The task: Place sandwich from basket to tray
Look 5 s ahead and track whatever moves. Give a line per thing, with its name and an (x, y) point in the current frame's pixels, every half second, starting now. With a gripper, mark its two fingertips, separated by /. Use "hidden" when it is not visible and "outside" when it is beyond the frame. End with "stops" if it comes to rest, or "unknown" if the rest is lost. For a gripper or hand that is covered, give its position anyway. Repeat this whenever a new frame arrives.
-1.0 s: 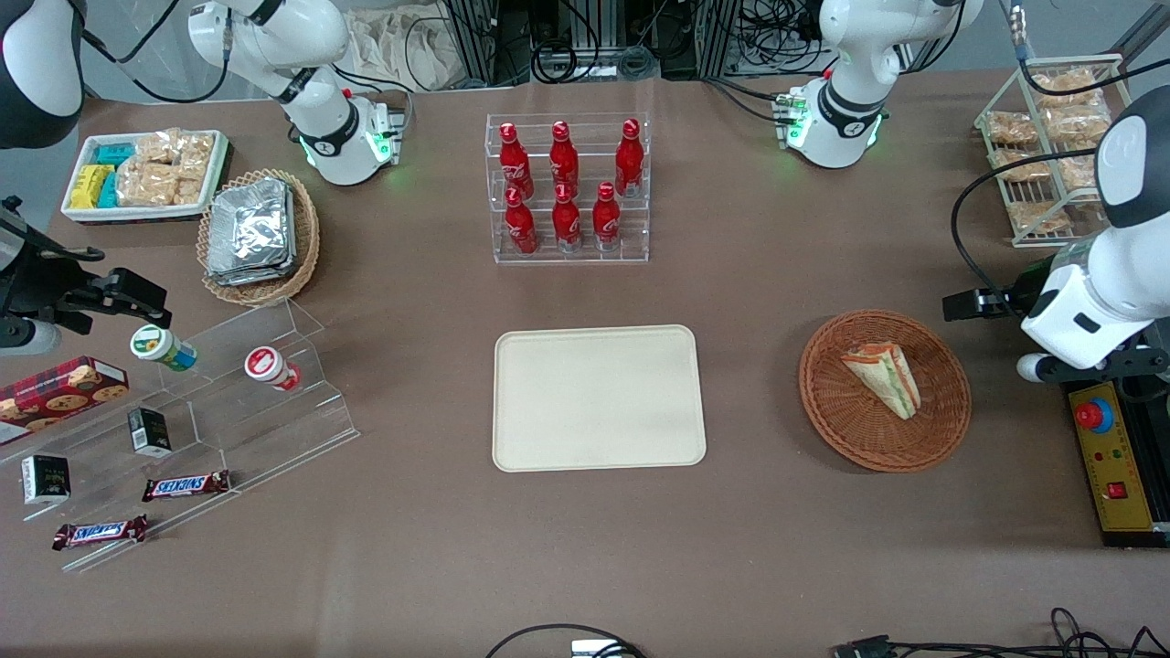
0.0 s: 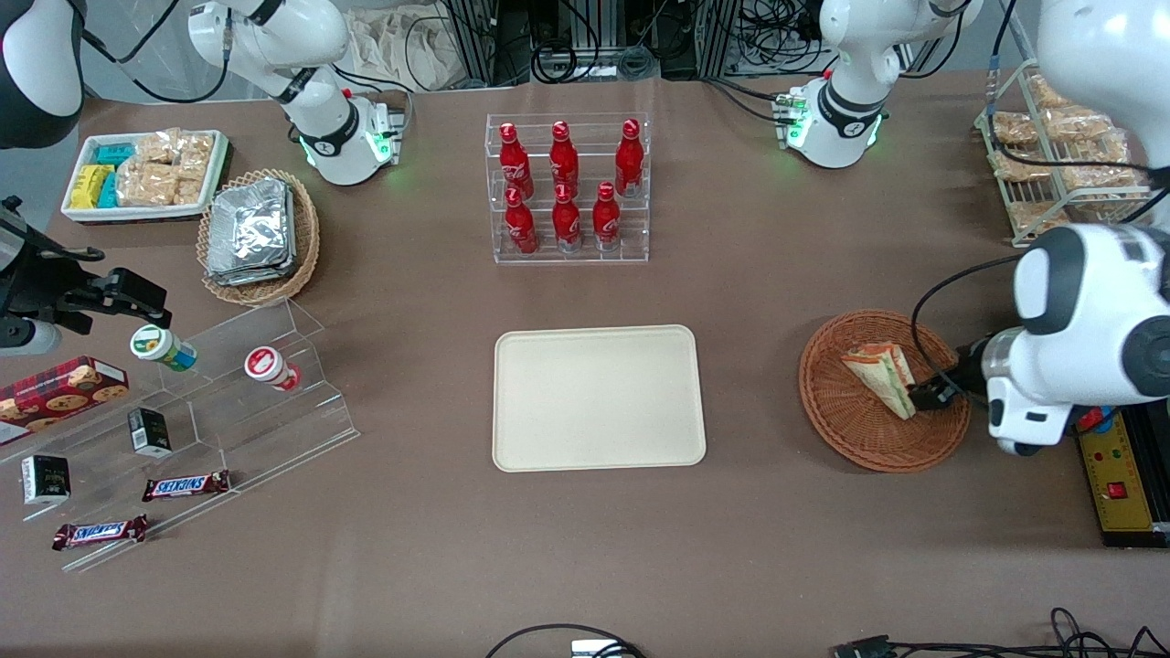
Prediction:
wrapped triangular sandwich: (885, 377) (885, 377) (885, 377) (885, 377) (868, 384) (825, 392) hidden hidden hidden (665, 408) (665, 408)
gripper: (915, 390)/(959, 354) (882, 393)/(920, 359) (874, 389)/(911, 355) (872, 383)/(896, 361) (897, 383)/(909, 372) (843, 391)/(852, 384) (713, 371)/(721, 368) (666, 392)/(676, 390) (654, 399)/(689, 392) (681, 377)/(734, 365) (753, 303)/(809, 289)

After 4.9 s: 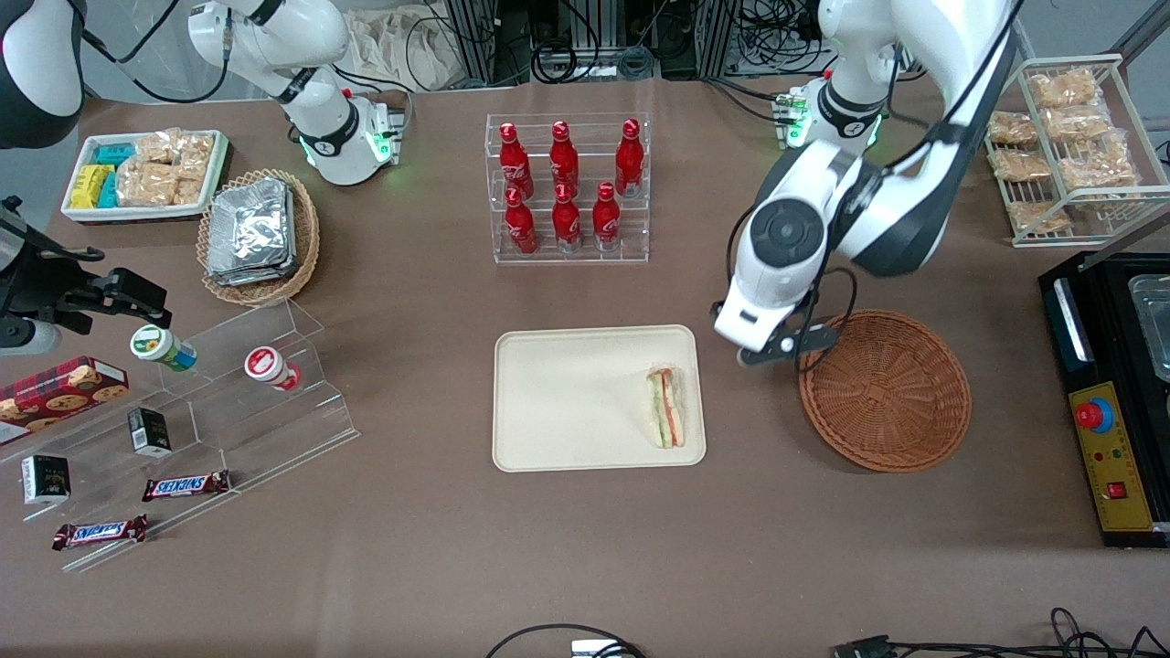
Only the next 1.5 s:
gripper: (736, 323)/(791, 308) (829, 286)/(890, 272) (931, 289)/(996, 272) (953, 296)/(1019, 279)

